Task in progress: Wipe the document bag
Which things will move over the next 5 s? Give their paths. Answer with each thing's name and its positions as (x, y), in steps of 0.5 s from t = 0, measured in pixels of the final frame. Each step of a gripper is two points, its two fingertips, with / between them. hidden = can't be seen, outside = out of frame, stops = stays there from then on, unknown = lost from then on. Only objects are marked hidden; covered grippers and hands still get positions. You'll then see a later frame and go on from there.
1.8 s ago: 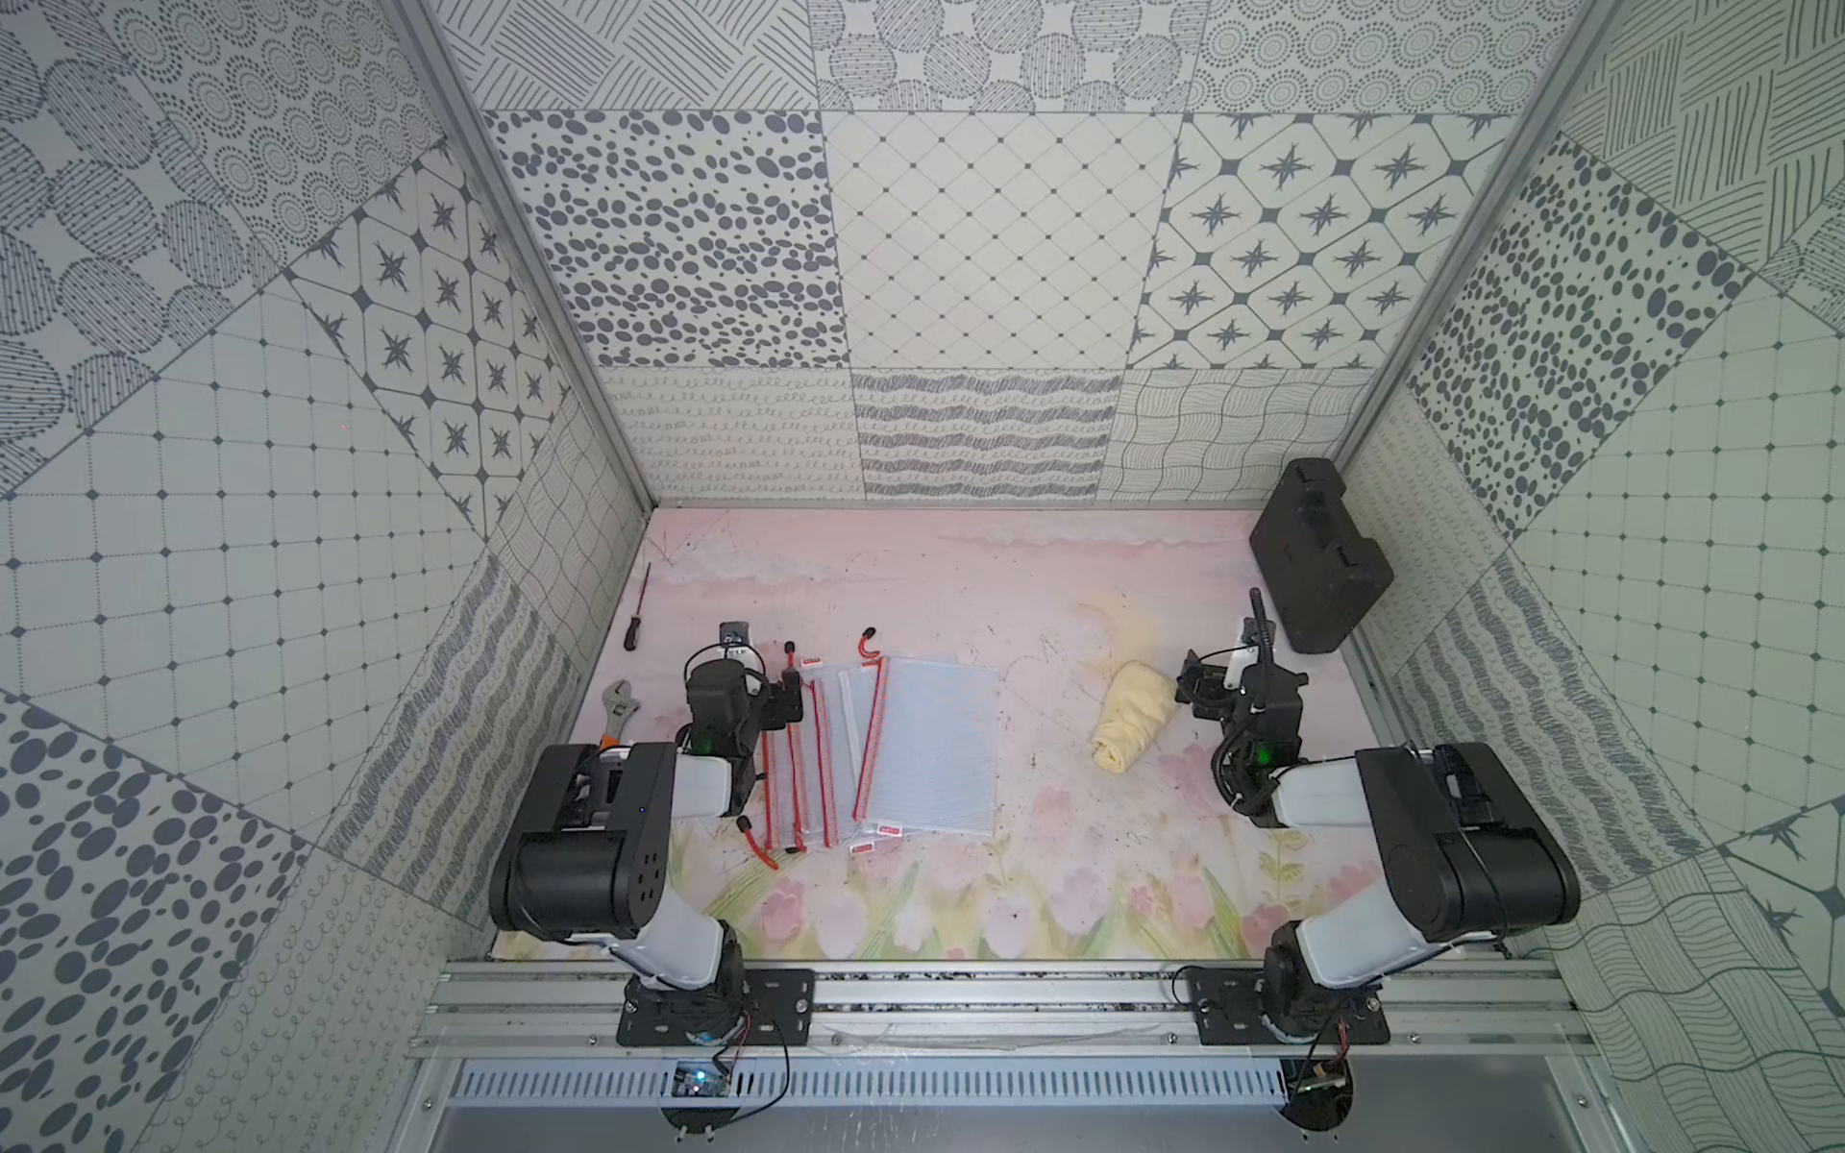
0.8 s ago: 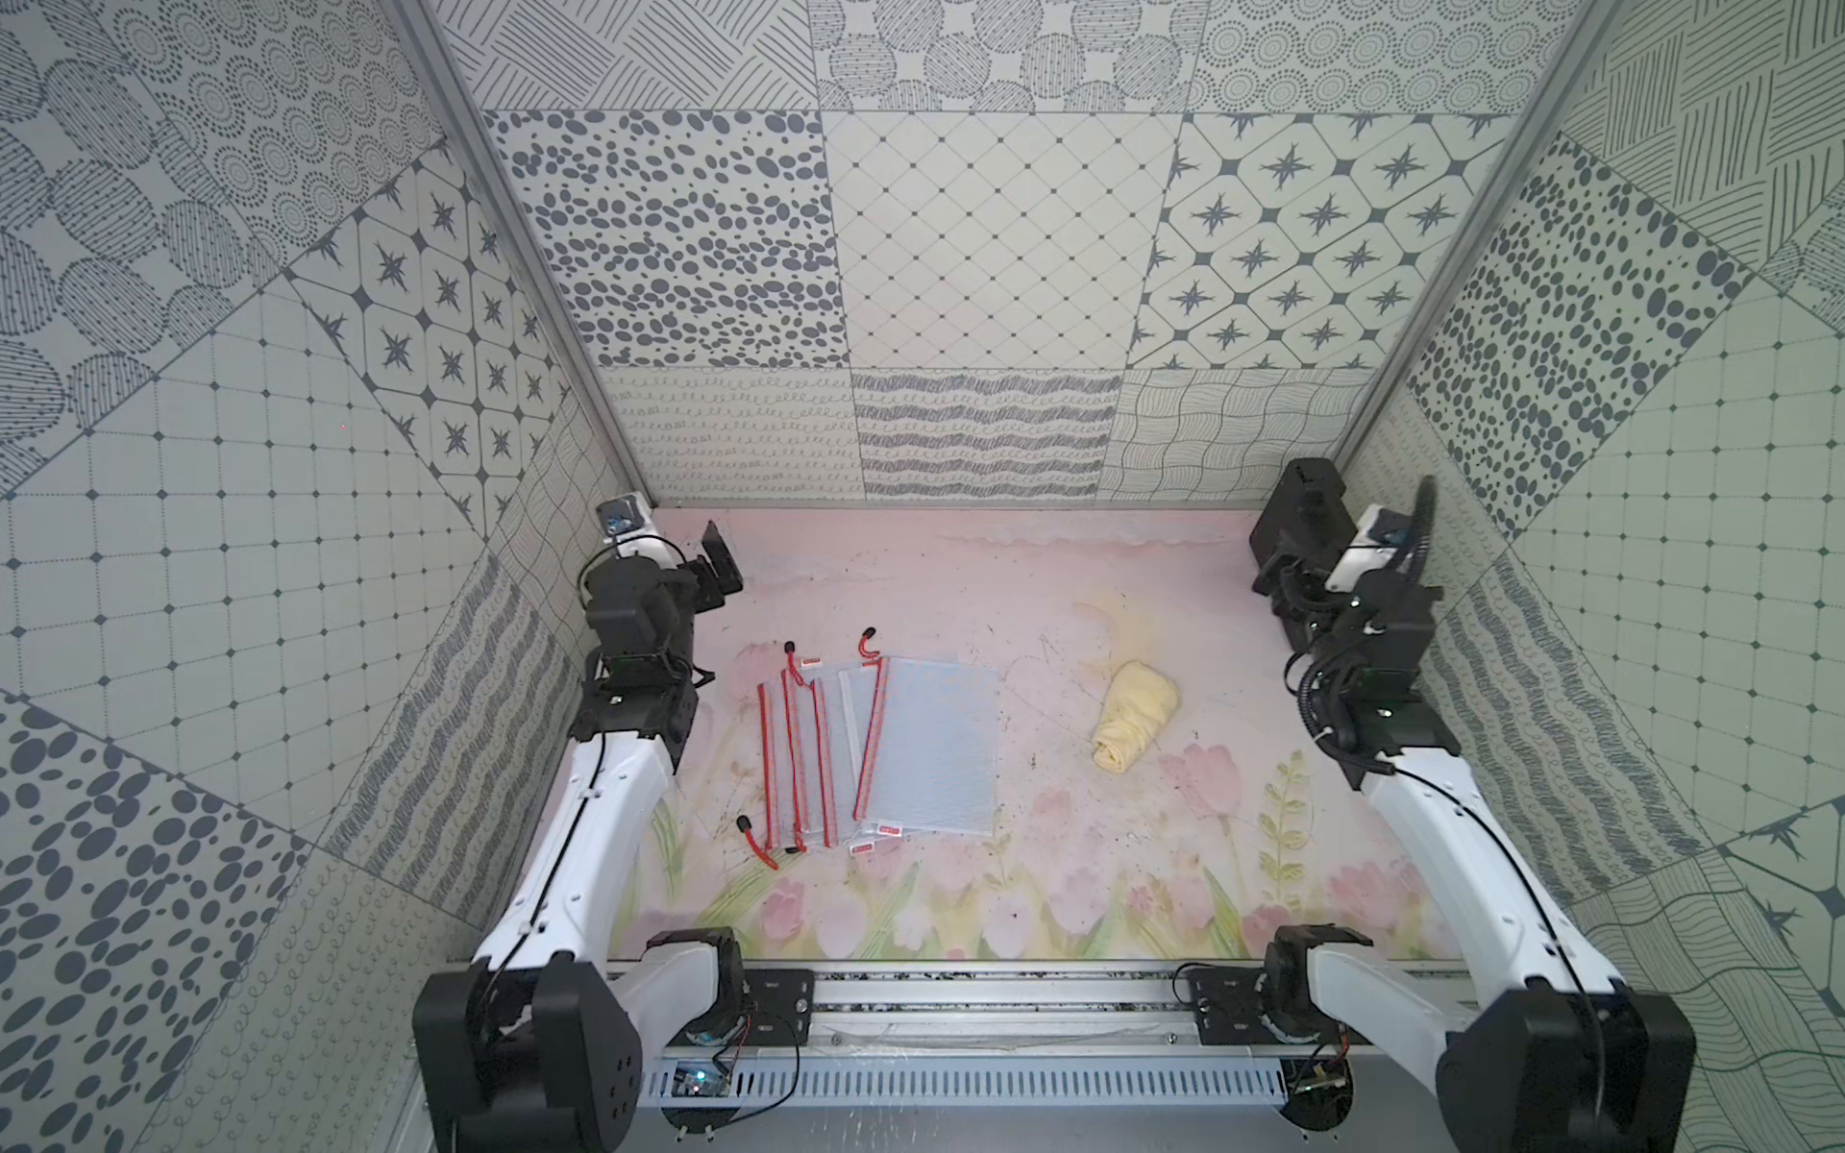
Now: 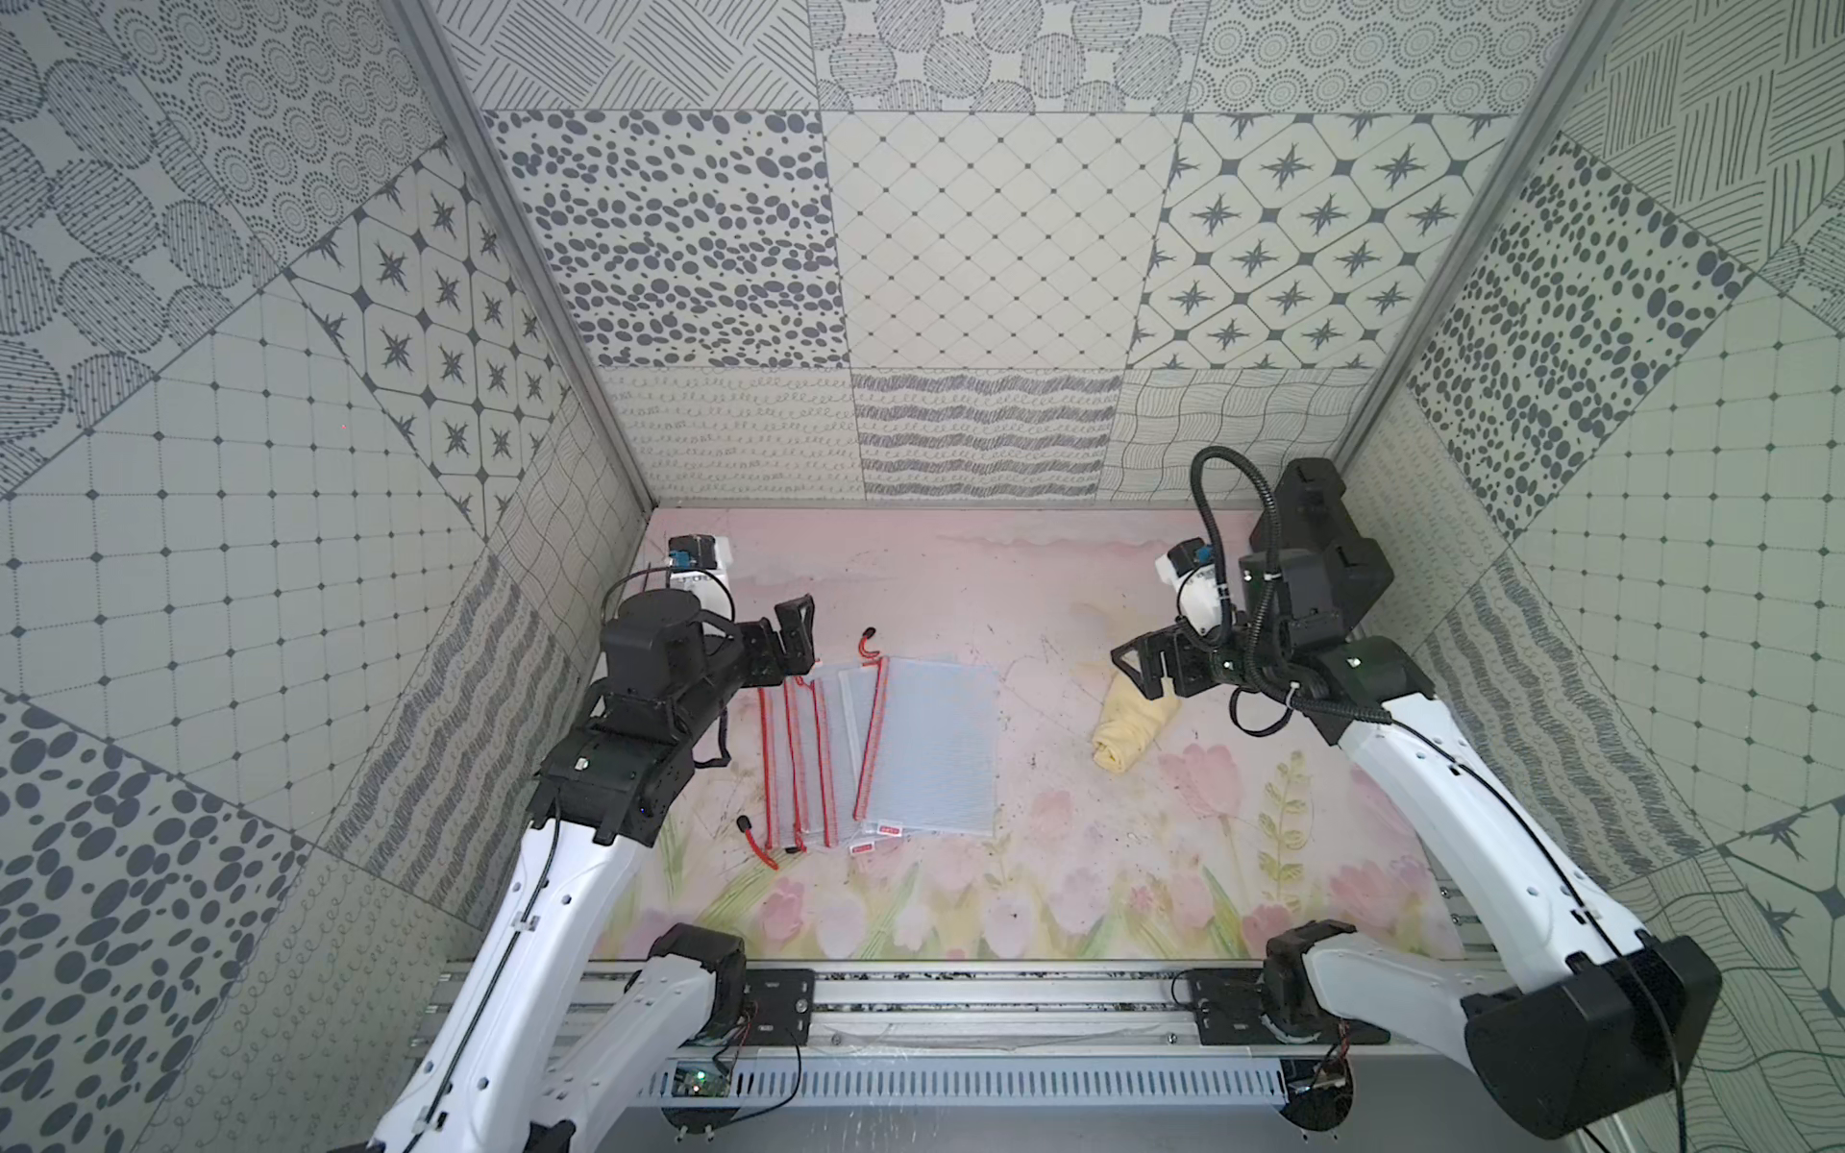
yellow cloth: (1133, 715) (1133, 715) (1133, 715) (1133, 715) (1133, 716) (1130, 721) (1127, 715) (1113, 628) (1114, 641) (1115, 653) (1112, 667)
robot's left gripper: (727, 608)/(805, 600) (758, 640)/(835, 639) (763, 648)/(839, 648) (768, 653)/(843, 653) (771, 654)/(846, 654) (772, 654)/(847, 654) (778, 657)/(852, 657) (826, 690)/(891, 689) (866, 713)/(917, 711) (874, 726)/(912, 724) (907, 706)/(907, 706)
robot's right gripper: (1117, 654)/(1177, 634) (1119, 692)/(1178, 669) (1115, 705)/(1168, 675) (1111, 727)/(1155, 694) (1114, 730)/(1157, 700) (1113, 737)/(1140, 718) (1120, 721)/(1123, 719) (1108, 642)/(1110, 640) (1107, 671)/(1109, 670) stops

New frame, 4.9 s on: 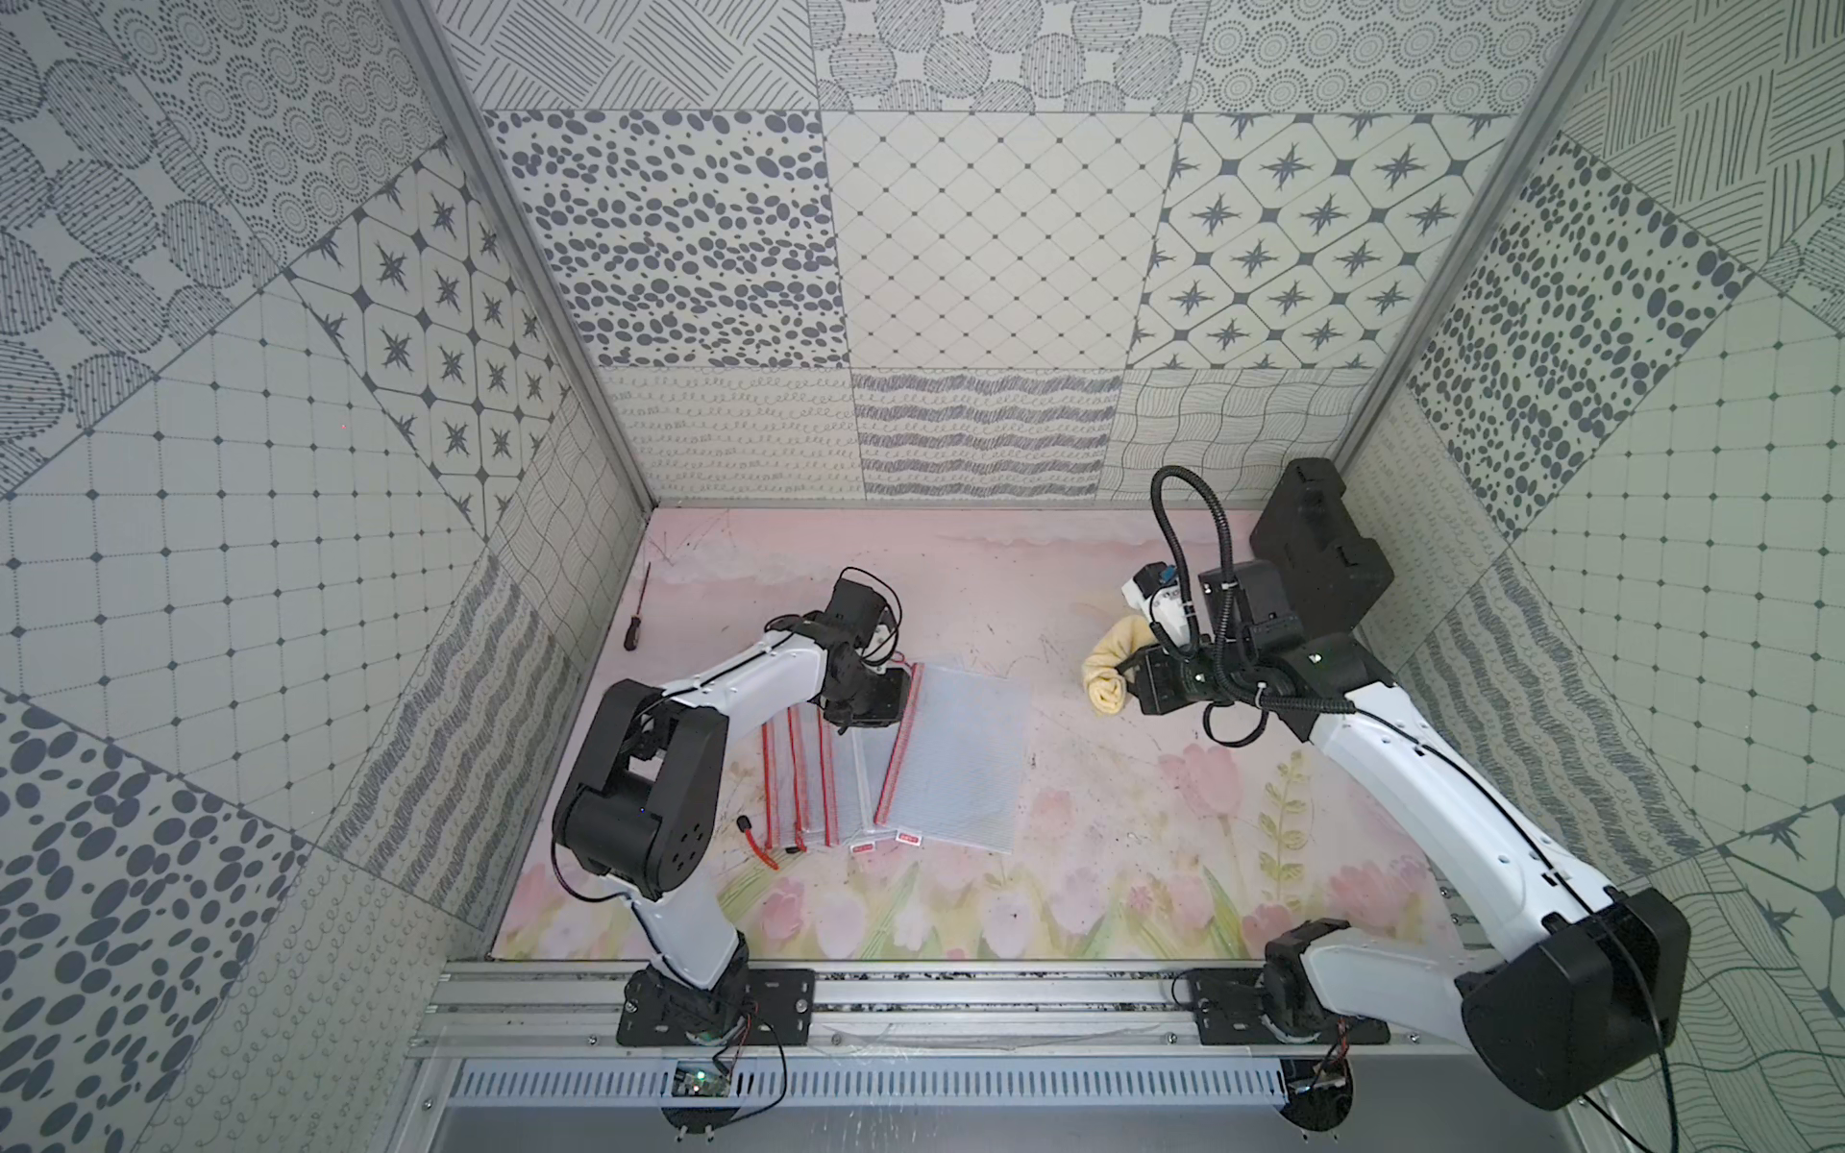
yellow cloth: (1116, 663) (1098, 682) (1080, 701) (1051, 733) (1024, 763) (1059, 733) (1179, 637) (1121, 724) (1067, 739) (1049, 692) (1044, 664)
clear document bag with red zipper: (957, 755) (957, 755) (957, 755) (963, 759) (972, 763) (995, 753) (1075, 734) (1073, 742) (1076, 742) (1083, 735) (1090, 729)
robot's left gripper: (898, 717)/(898, 717) (912, 698)/(934, 700) (888, 724)/(909, 727) (905, 735)/(923, 737) (923, 745)/(934, 746) (942, 725)/(942, 725) (1046, 719)/(1046, 719) (1015, 740)/(1015, 740) (1014, 743)/(1014, 743) (1022, 744)/(1022, 744) (1031, 744)/(1031, 744)
robot's right gripper: (1111, 677)/(1113, 676) (1117, 682)/(1120, 681) (1087, 716)/(1089, 716) (1030, 754)/(1033, 754) (1022, 773)/(1024, 773) (1035, 758)/(1038, 758) (1182, 654)/(1185, 654) (1140, 727)/(1143, 727) (1051, 757)/(1054, 757) (1040, 660)/(1043, 661) (1020, 668)/(1023, 669)

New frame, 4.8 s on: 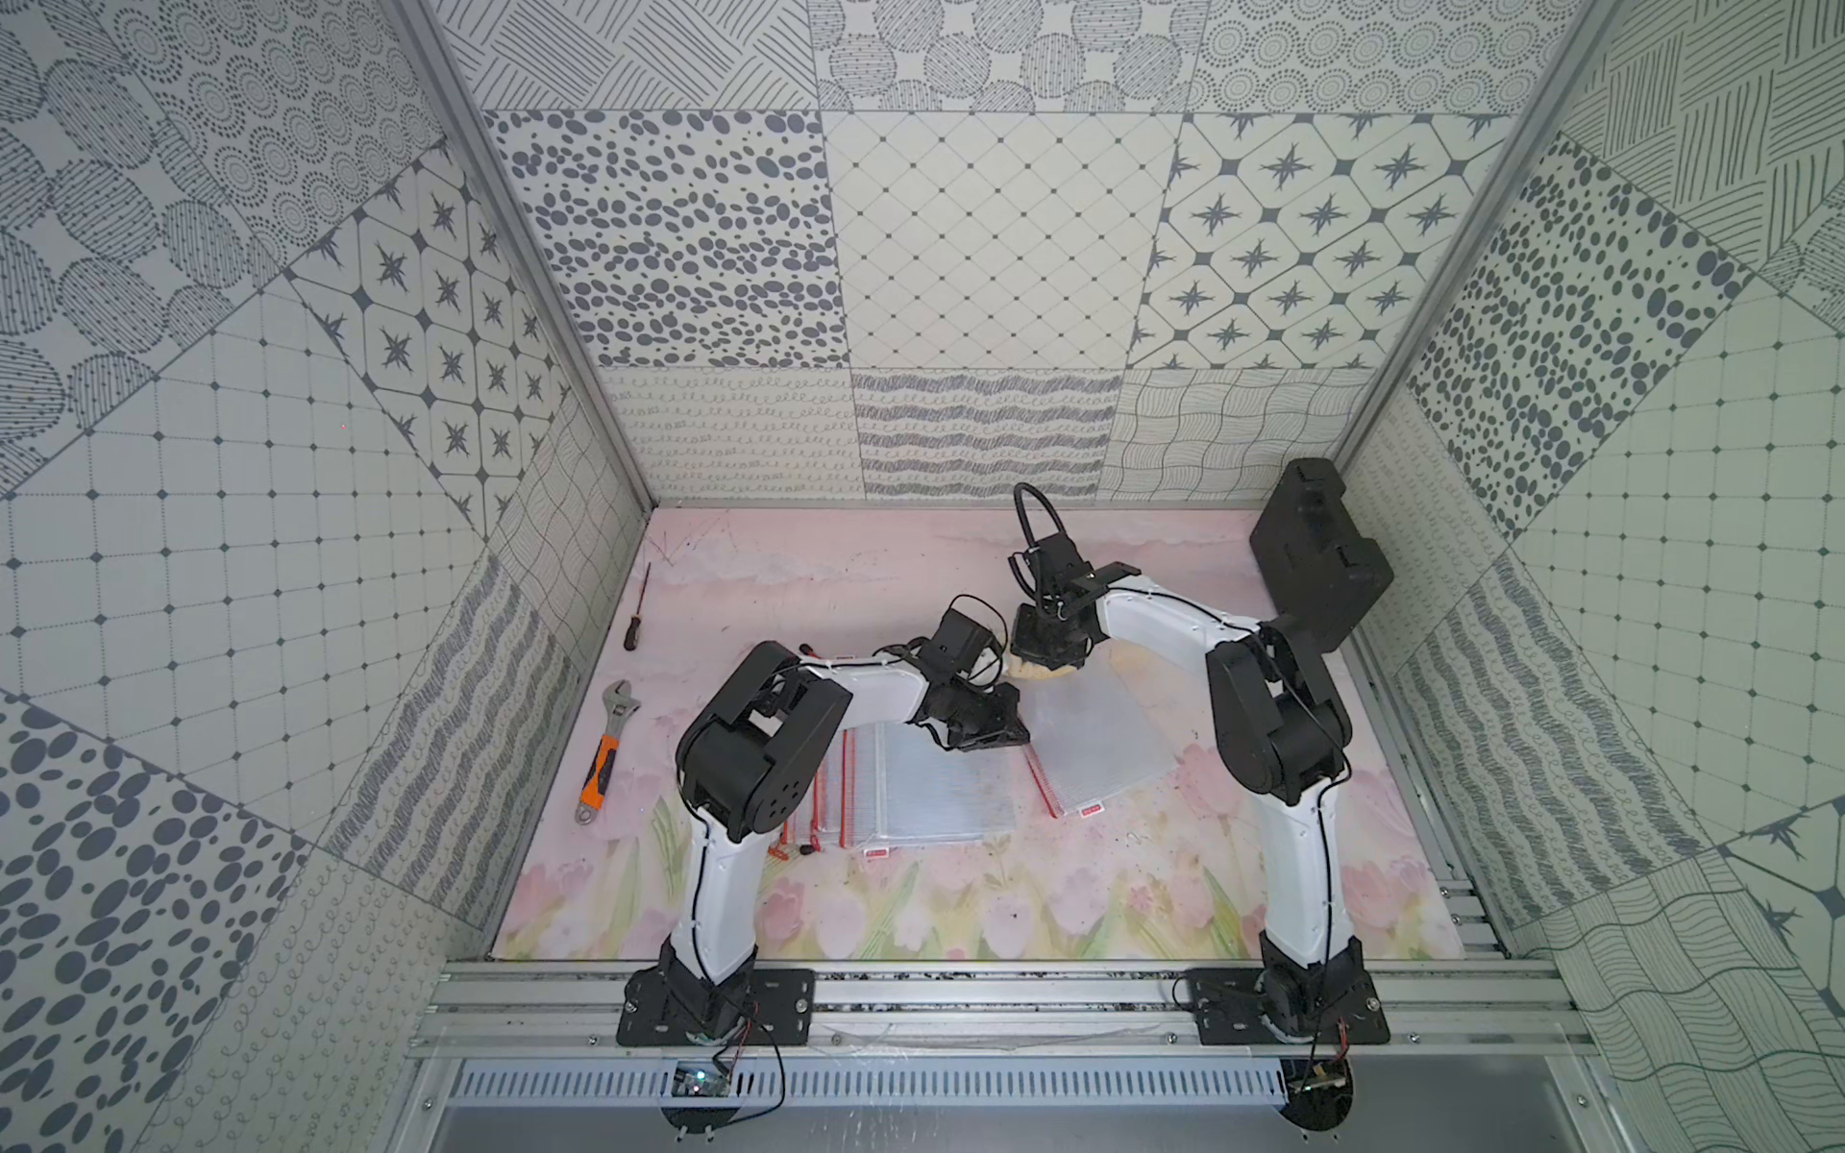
yellow cloth: (1041, 657) (1049, 675) (1147, 677) (1075, 694) (1146, 702) (1059, 703) (1066, 728) (1088, 745) (1134, 749) (1171, 751) (1073, 765)
robot's right gripper: (1021, 657)/(1024, 658) (1015, 671)/(1018, 672) (1137, 680)/(1139, 682) (1031, 693)/(1034, 694) (1153, 707)/(1156, 709) (1073, 707)/(1075, 709) (1087, 743)/(1089, 745) (1125, 748)/(1128, 750) (1043, 749)/(1046, 750) (1160, 751)/(1163, 753) (1037, 773)/(1039, 774)

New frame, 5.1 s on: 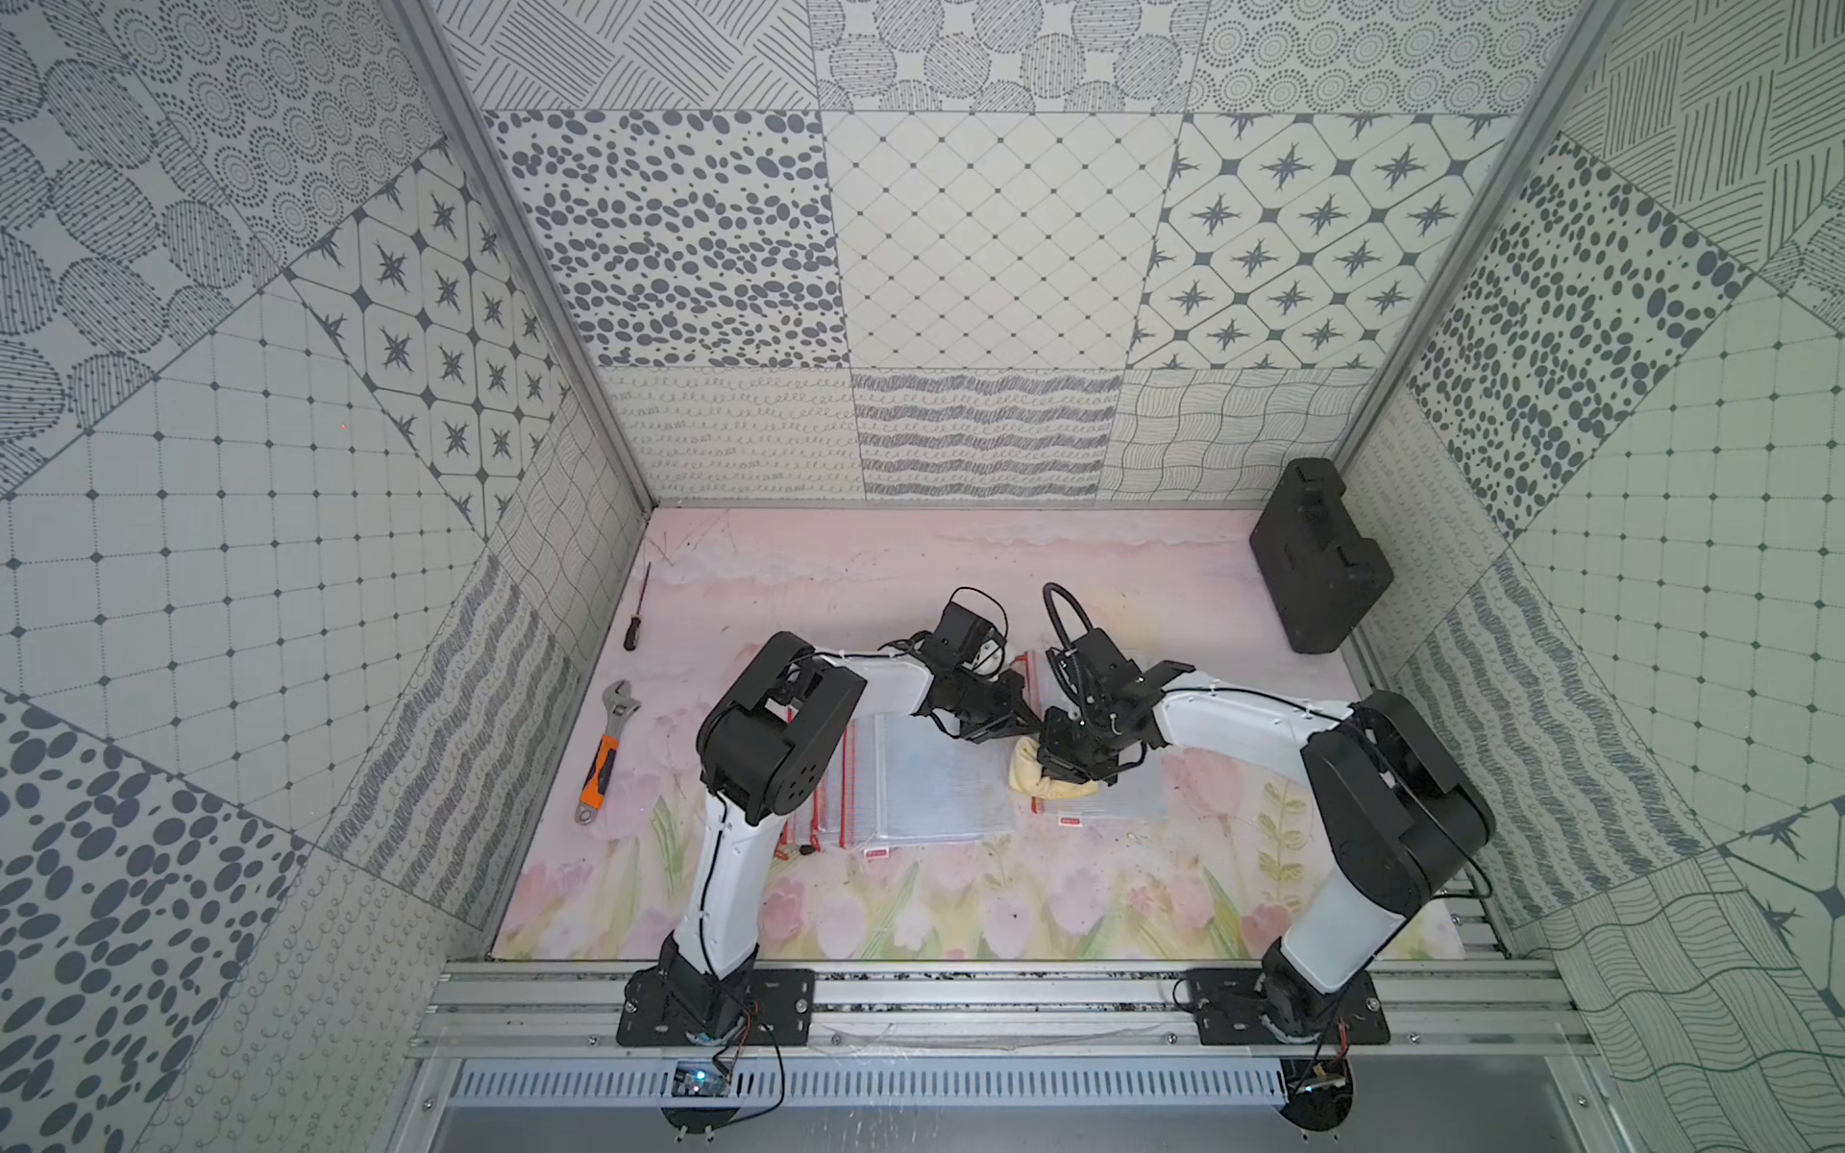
yellow cloth: (1052, 770) (1156, 752) (1096, 770) (1064, 755) (1056, 758) (1045, 744) (1112, 728) (1112, 707) (1071, 689) (1055, 675) (1039, 660)
robot's right gripper: (1043, 772)/(1045, 773) (1138, 752)/(1141, 754) (1087, 767)/(1090, 769) (1086, 744)/(1089, 745) (1140, 754)/(1142, 756) (1038, 724)/(1041, 726) (1169, 731)/(1171, 733) (1037, 710)/(1040, 711) (1156, 702)/(1158, 704) (1044, 676)/(1046, 678) (1079, 670)/(1082, 671)

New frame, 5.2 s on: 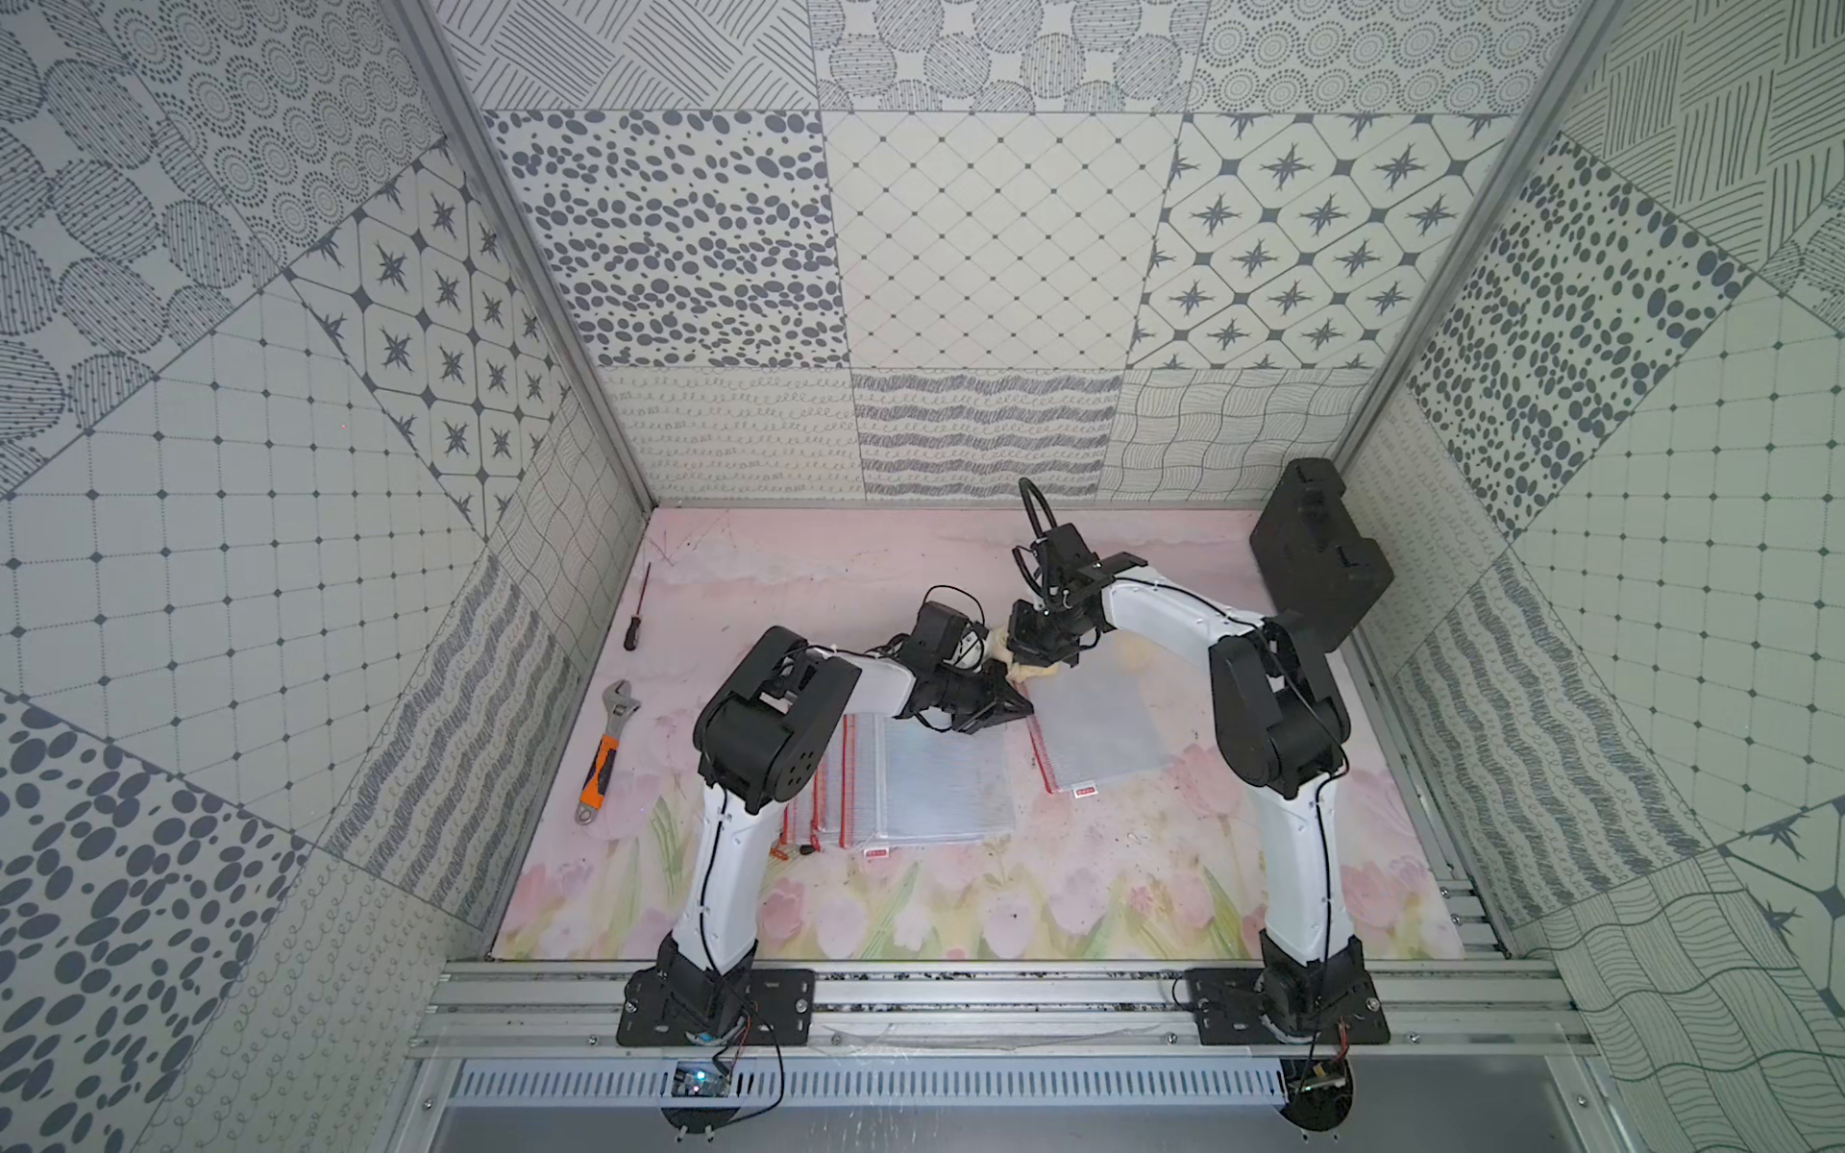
yellow cloth: (1032, 654) (1131, 649) (1076, 677) (1206, 689) (1199, 689) (1194, 703) (1200, 706) (1168, 717) (1110, 731) (1052, 744) (1029, 749)
clear document bag with red zipper: (1084, 706) (1085, 713) (1086, 709) (1047, 723) (934, 749) (944, 736) (963, 730) stops
robot's left gripper: (1029, 719)/(1029, 719) (1030, 719)/(1030, 719) (1031, 717)/(1031, 717) (990, 713)/(990, 713) (854, 663)/(855, 663) (898, 664)/(898, 664) (1016, 692)/(1020, 694) (1008, 661)/(1057, 666) (902, 633)/(934, 626) (922, 663)/(948, 663) (936, 691)/(957, 693)
robot's right gripper: (1010, 656)/(1013, 657) (1172, 653)/(1174, 655) (1053, 681)/(1056, 683) (1192, 679)/(1194, 682) (1186, 692)/(1189, 694) (1181, 706)/(1183, 708) (1187, 713)/(1190, 715) (1116, 693)/(1119, 695) (1016, 731)/(1019, 732) (1023, 757)/(1025, 758) (1023, 756)/(1026, 758)

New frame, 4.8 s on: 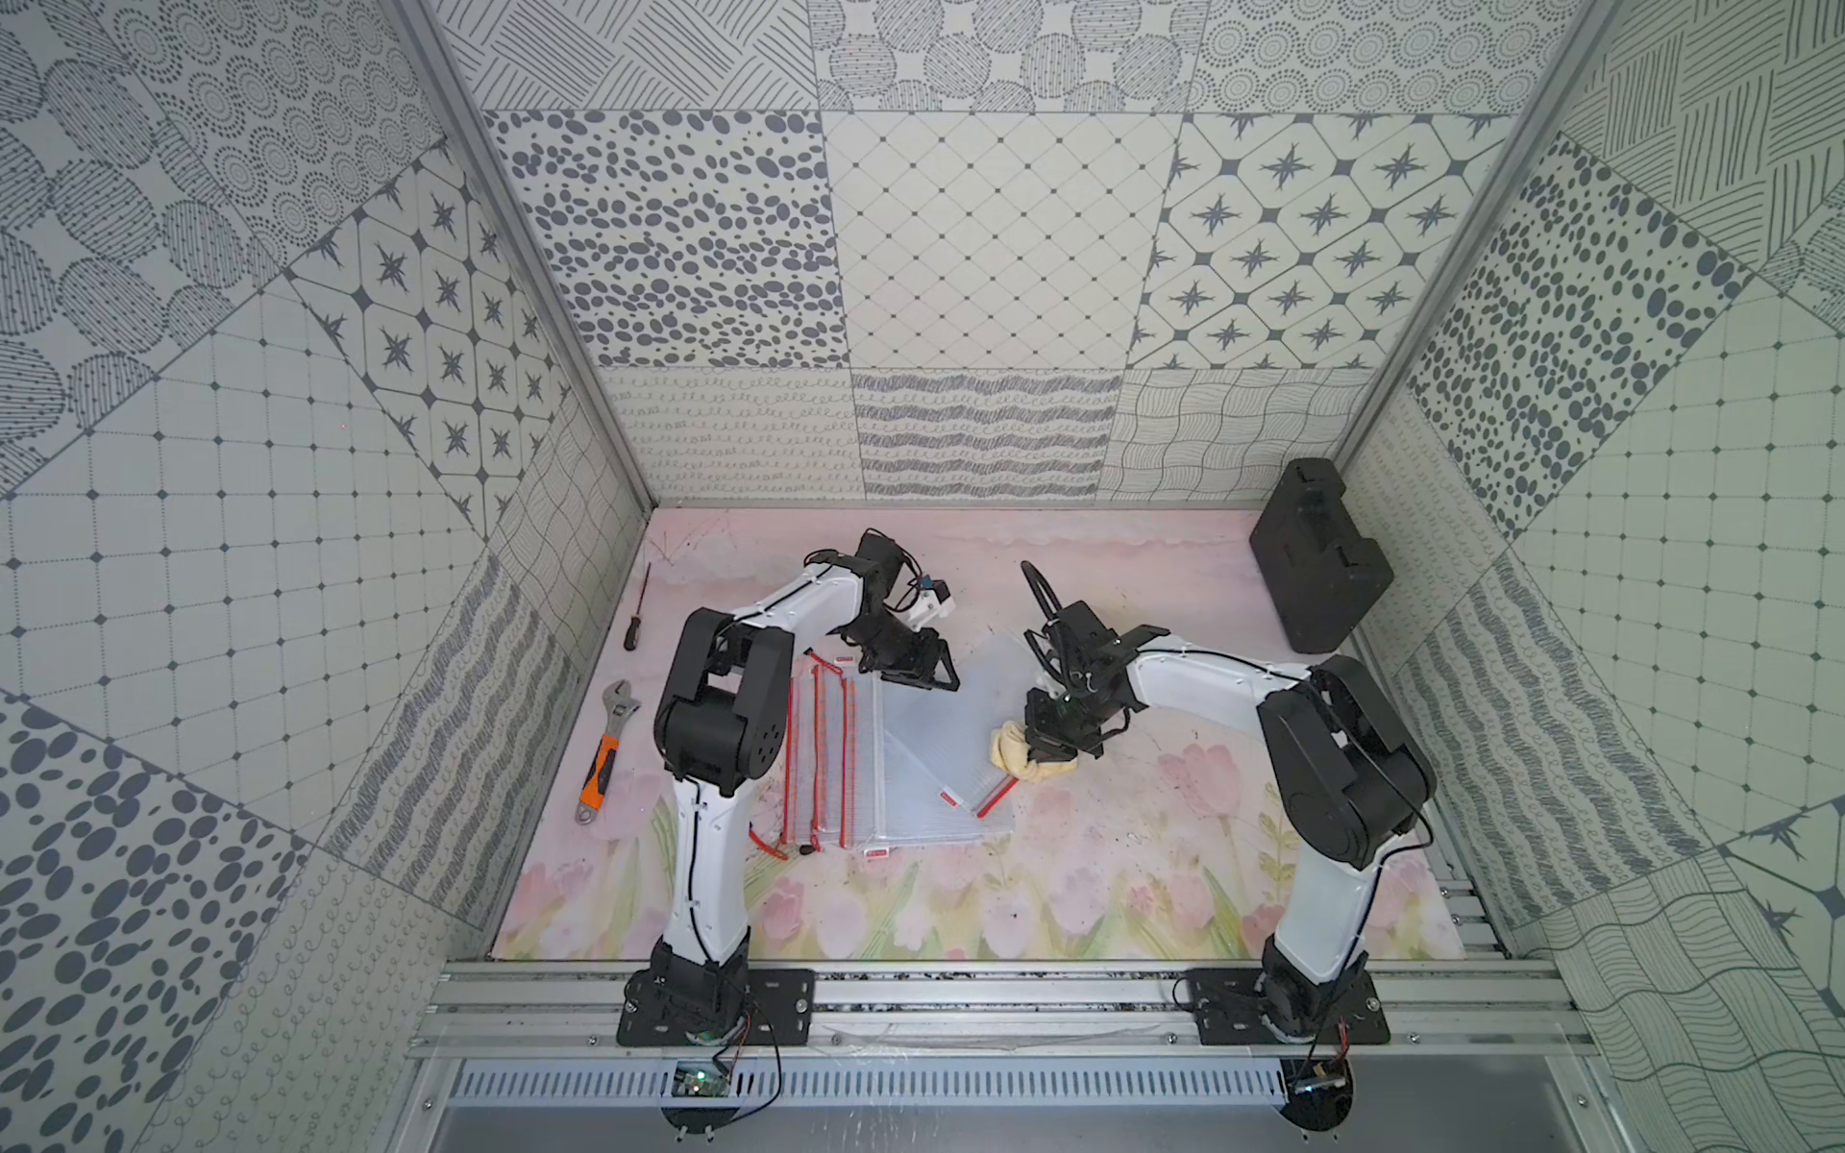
yellow cloth: (1029, 749) (1029, 749) (1029, 749) (1029, 749) (1021, 747) (1018, 747) (1018, 747) (1018, 747) (1018, 747) (1053, 765) (1093, 786)
clear document bag with red zipper: (972, 726) (972, 726) (972, 726) (972, 726) (967, 724) (966, 724) (966, 724) (966, 724) (966, 724) (1027, 766) (1099, 815)
robot's left gripper: (936, 685)/(958, 687) (934, 693)/(955, 696) (933, 690)/(954, 692) (939, 692)/(957, 694) (948, 696)/(949, 696) (944, 676)/(953, 674) (921, 676)/(933, 674) (931, 685)/(943, 681) (940, 686)/(944, 685) (966, 702)/(966, 702) (1055, 769)/(1055, 769)
robot's right gripper: (1023, 757)/(1026, 758) (1024, 757)/(1026, 757) (1022, 758)/(1024, 759) (1021, 759)/(1024, 760) (1017, 758)/(1020, 759) (1013, 757)/(1016, 758) (1013, 757)/(1016, 758) (1013, 758)/(1016, 759) (1012, 758)/(1015, 759) (1072, 707)/(1074, 709) (1105, 769)/(1109, 770)

